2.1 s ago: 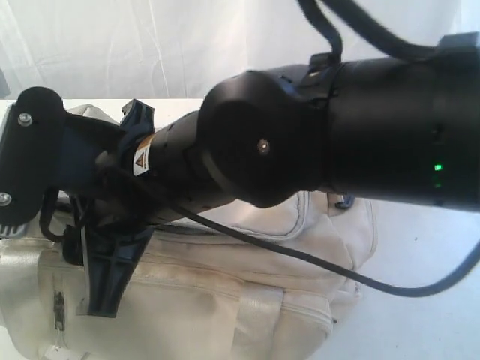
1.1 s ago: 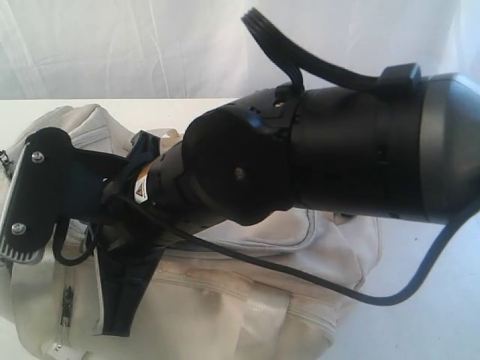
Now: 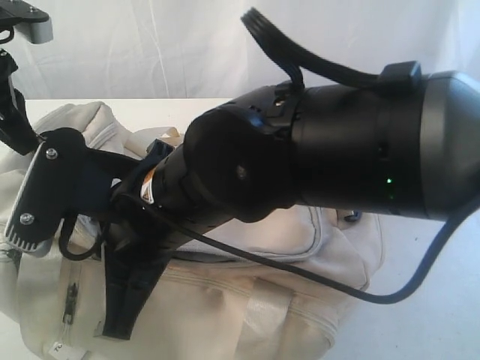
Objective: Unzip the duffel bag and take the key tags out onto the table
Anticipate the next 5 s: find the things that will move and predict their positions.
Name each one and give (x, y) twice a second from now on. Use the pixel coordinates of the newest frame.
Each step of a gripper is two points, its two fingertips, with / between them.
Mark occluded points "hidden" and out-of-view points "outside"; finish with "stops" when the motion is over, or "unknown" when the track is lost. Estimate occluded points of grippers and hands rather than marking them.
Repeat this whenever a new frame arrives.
robot's left gripper: (25, 143)/(29, 146) outside/(3, 149) (5, 152)/(10, 155) (41, 124)/(46, 126) (68, 115)/(72, 117) (87, 107)/(93, 110) (40, 55)/(71, 72) outside outside outside outside
robot's right gripper: (102, 263)/(104, 256) (29, 190)/(60, 143) (27, 233)/(41, 213) (34, 226)/(37, 222) (20, 244)/(23, 240) (25, 244)/(27, 239) (22, 256)/(25, 252) (33, 259)/(64, 200) (123, 286)/(141, 233) (159, 239)/(160, 235) (191, 82)/(192, 80)

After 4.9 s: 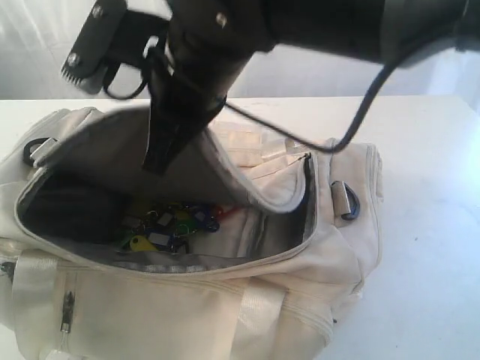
beige duffel bag: (184, 236) (184, 227) (184, 223) (184, 223) (184, 224) (184, 226) stops
robot's left gripper: outside (3, 236)/(5, 238) (4, 236)/(6, 238) (9, 243)/(11, 245) (9, 242)/(11, 244) (93, 175)/(95, 176) (148, 131)/(150, 131) (174, 144)/(175, 145) (146, 158)/(148, 159) (144, 102)/(146, 103) (105, 111)/(108, 112)
robot's right gripper: (177, 116)/(178, 114) (216, 67)/(217, 66) (215, 83)/(217, 82) (213, 84)/(215, 82) (197, 73)/(230, 54) (200, 60)/(234, 41) (188, 113)/(202, 106) (238, 146)/(241, 143) (283, 131)/(286, 128) (282, 103)/(283, 103) (210, 144)/(210, 144)

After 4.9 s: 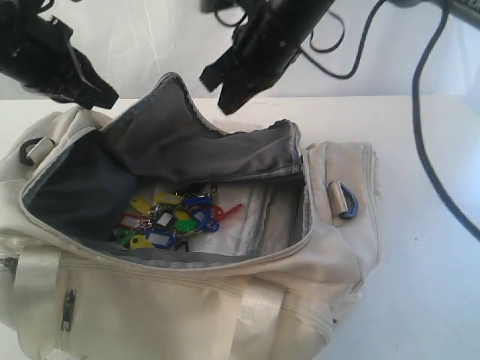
bunch of colourful key tags: (173, 222) (173, 222) (172, 222) (172, 220) (190, 188) (242, 115) (298, 70) (371, 137) (444, 203) (410, 245) (398, 261)
robot's left gripper: (114, 98)/(116, 99) (28, 200)/(31, 202) outside outside outside outside outside stops
robot's right gripper: (220, 113)/(220, 113) (212, 206)/(212, 205) (174, 225)/(206, 212) (172, 193)/(178, 190) (180, 147)/(185, 144) (225, 57)/(231, 54) outside (470, 35)/(478, 32) (459, 161)/(467, 159) (399, 212)/(406, 212) (370, 221)/(376, 221)

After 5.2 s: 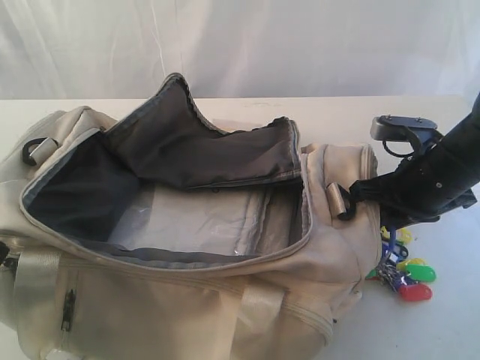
bunch of colourful key tags: (397, 263) (404, 256) stops
robot's left gripper: outside/(1, 255) (1, 248)/(4, 250) (15, 226)/(18, 227) stops
robot's right gripper: (363, 225)/(383, 226) (410, 180)/(449, 176) outside outside outside outside outside outside outside stops

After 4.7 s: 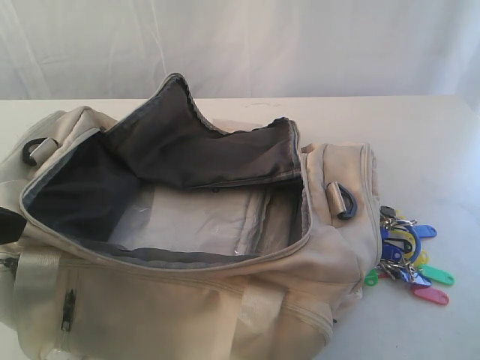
robot's left gripper: (16, 224)/(19, 226) (16, 224)/(19, 226) outside outside outside stops

